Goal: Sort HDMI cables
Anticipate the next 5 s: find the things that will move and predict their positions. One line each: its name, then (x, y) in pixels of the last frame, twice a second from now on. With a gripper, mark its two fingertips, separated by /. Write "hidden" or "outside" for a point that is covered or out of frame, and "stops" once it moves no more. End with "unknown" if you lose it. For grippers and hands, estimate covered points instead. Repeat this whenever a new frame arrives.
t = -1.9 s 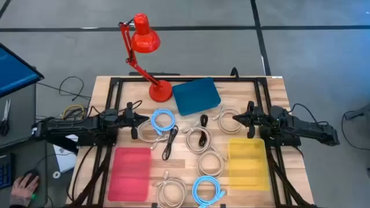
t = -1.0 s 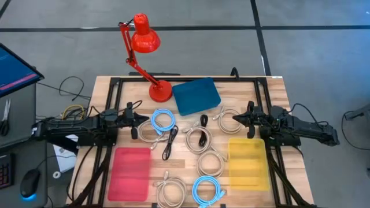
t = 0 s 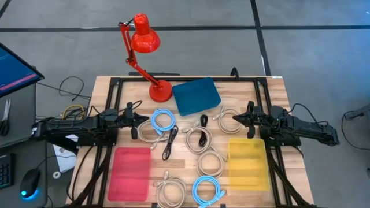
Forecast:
robot's left gripper: (149, 118)/(149, 118) (149, 118)/(149, 118) (149, 118)/(149, 118) (149, 117)/(149, 117) (149, 115)/(149, 116) (147, 109)/(147, 110) (157, 104)/(157, 104) (161, 104)/(161, 104) stops
robot's right gripper: (232, 117)/(232, 117) (232, 117)/(232, 117) (232, 117)/(232, 117) (232, 116)/(232, 116) (233, 116)/(233, 116) (235, 109)/(235, 109) (239, 104)/(239, 104) (242, 107)/(242, 107) (240, 115)/(244, 113) (236, 116)/(241, 113) (238, 117)/(241, 115)

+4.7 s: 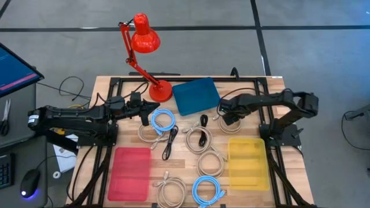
beige coiled cable: (229, 121) (230, 117) (228, 113) (220, 105) (212, 97) (203, 90) (198, 91) (195, 95) (195, 93) (196, 90) (196, 94)
robot's right gripper: (236, 117)/(241, 114) (239, 116)/(239, 116) (237, 104)/(237, 104) (234, 91)/(234, 91) (222, 88)/(222, 88) (210, 85)/(210, 85) (202, 85)/(202, 85) (202, 90)/(202, 90) (201, 88)/(202, 87) (195, 81)/(197, 79) (194, 86)/(199, 79)

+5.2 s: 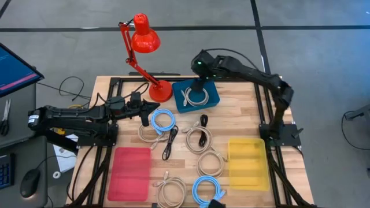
blue coiled cable: (163, 121) (163, 121) (163, 121) (163, 121) (163, 121) (163, 121) (163, 121) (164, 121) (167, 118) (169, 110) (162, 118)
robot's left gripper: (160, 104)/(160, 104) (160, 105)/(160, 105) (160, 106)/(160, 106) (160, 113)/(160, 113) (157, 115)/(157, 115) (161, 122)/(161, 124) (164, 124)/(164, 131) (166, 127)/(166, 133) (170, 126)/(170, 128) (174, 120)/(174, 121) (160, 116)/(160, 117)
robot's right gripper: (194, 82)/(198, 75) (216, 72)/(216, 72) (229, 79)/(229, 79) (226, 95)/(226, 95) (226, 101)/(226, 101) stops

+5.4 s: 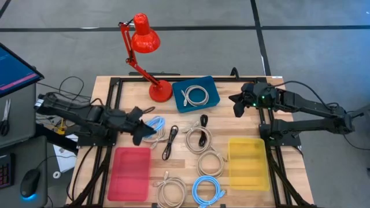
blue coiled cable: (154, 127) (147, 139) (141, 152) (135, 162) (134, 164) stops
robot's left gripper: (156, 131)/(156, 132) (155, 152)/(155, 153) (137, 167)/(137, 168) (140, 169)/(141, 170) (141, 171)/(142, 172) (141, 169)/(143, 172) (138, 174)/(140, 176) (148, 149)/(148, 149) (159, 124)/(159, 124) (155, 112)/(155, 112) (151, 111)/(151, 111)

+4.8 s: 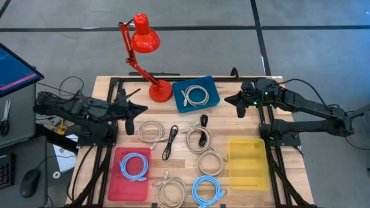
black bundled cable: (203, 131) (203, 131) (203, 131) (203, 131) (203, 131) (204, 131) (204, 131) (204, 131) (205, 130) (208, 116) (211, 108)
beige coiled cable: (198, 139) (198, 139) (198, 139) (198, 139) (198, 139) (198, 139) (199, 139) (199, 139) (200, 137) (205, 124) (207, 126)
robot's right gripper: (224, 99)/(224, 99) (219, 104)/(219, 104) (207, 109)/(208, 109) (212, 104)/(212, 104) (206, 120)/(210, 119) (201, 123)/(208, 121) (201, 120)/(205, 119) (201, 122)/(205, 121) (203, 120)/(203, 119) (205, 102)/(205, 102) (210, 91)/(210, 91)

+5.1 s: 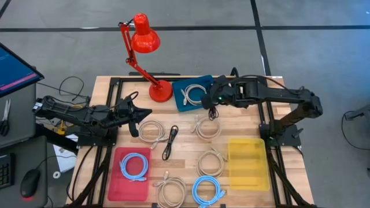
black bundled cable: (212, 106) (222, 124) (233, 142) (242, 157) (250, 169) stops
robot's left gripper: (152, 110)/(152, 111) (152, 110)/(152, 110) (152, 110)/(152, 110) (152, 110)/(152, 111) (152, 110)/(152, 110) (152, 110)/(152, 111) (152, 110)/(152, 111) (152, 110)/(152, 111) (152, 110)/(152, 111) (154, 113)/(154, 113) (157, 116)/(157, 116)
robot's right gripper: (210, 90)/(210, 90) (222, 103)/(222, 103) (232, 125)/(232, 125) (241, 140)/(241, 140) (247, 152)/(247, 152) (246, 154)/(246, 154) (246, 158)/(247, 158) (229, 157)/(231, 154) (211, 132)/(213, 129) (217, 105)/(219, 104) (225, 94)/(225, 94)

